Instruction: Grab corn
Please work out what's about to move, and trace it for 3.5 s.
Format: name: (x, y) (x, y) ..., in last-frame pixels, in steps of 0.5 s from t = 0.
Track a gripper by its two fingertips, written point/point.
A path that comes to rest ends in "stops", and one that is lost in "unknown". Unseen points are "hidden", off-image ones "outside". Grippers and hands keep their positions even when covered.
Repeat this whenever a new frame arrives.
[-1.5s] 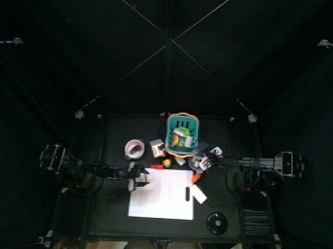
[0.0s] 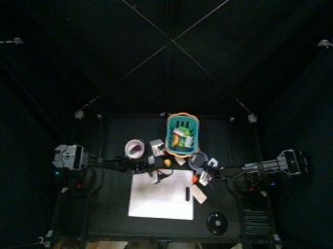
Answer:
left gripper: (164, 167)/(168, 175) (164, 165)/(166, 173) (164, 163)/(164, 171) (164, 161)/(162, 169) (165, 161)/(163, 169) stops

